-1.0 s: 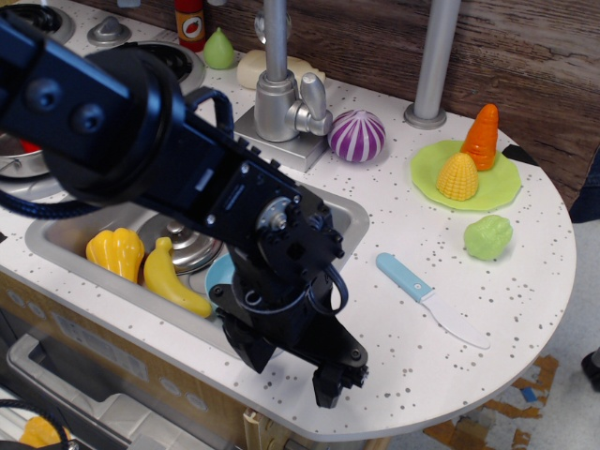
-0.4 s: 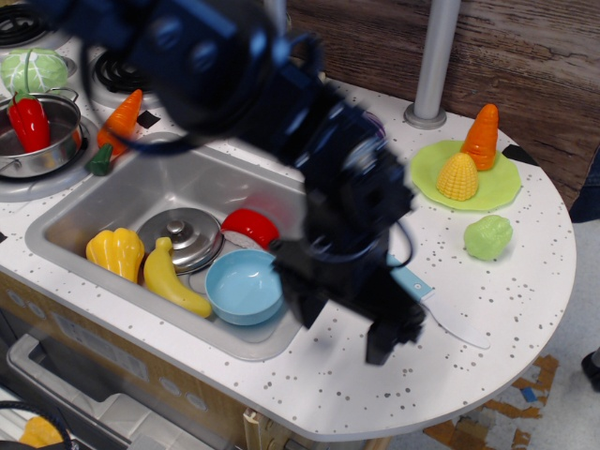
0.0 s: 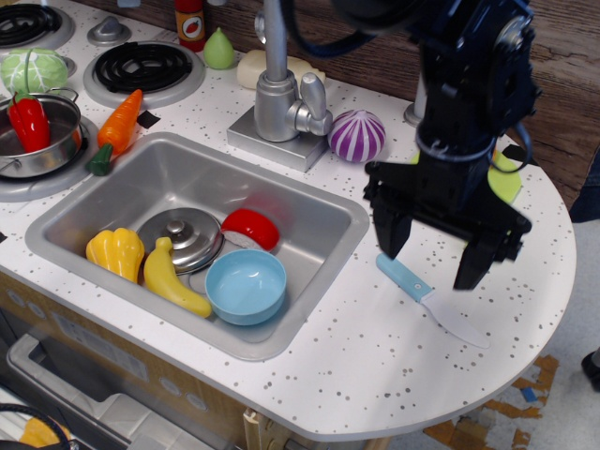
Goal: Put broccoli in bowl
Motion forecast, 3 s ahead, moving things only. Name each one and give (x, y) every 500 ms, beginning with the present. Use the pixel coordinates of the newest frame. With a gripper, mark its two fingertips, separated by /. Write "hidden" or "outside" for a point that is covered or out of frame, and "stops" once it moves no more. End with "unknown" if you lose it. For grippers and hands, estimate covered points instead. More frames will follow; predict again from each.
green toy broccoli: hidden hidden (486, 237) (481, 238) (476, 238) (442, 235) (337, 212)
black robot gripper: (391, 257)/(463, 288) (427, 233)/(492, 263) (449, 222)/(508, 250) (450, 230)/(502, 254) (451, 238)/(496, 258) (419, 236)/(459, 259) (315, 210)/(352, 237)

